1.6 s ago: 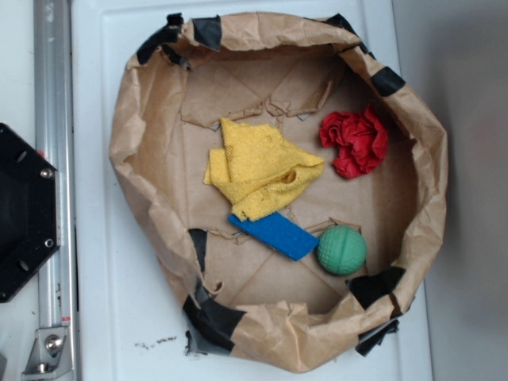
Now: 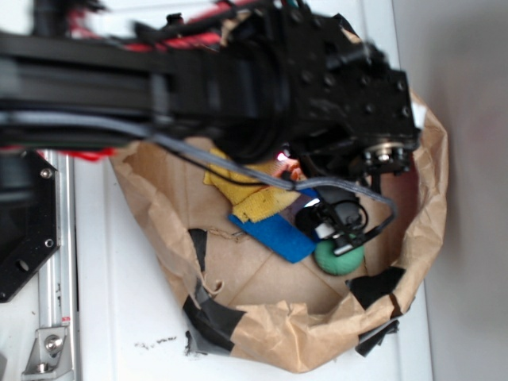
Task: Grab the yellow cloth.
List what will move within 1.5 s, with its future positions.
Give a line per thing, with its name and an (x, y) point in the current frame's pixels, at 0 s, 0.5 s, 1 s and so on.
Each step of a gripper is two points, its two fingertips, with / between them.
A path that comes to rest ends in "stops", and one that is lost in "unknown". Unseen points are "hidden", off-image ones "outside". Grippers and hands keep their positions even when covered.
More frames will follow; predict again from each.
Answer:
yellow cloth: (260, 168) (248, 160) (240, 157) (236, 149)
blue sponge: (271, 235) (265, 227) (260, 227) (253, 201)
green ball: (339, 251) (331, 236) (327, 242) (326, 241)
robot's right gripper: (294, 130)/(332, 190) (285, 134)/(306, 180) (286, 133)/(295, 156) (294, 121)/(301, 147)

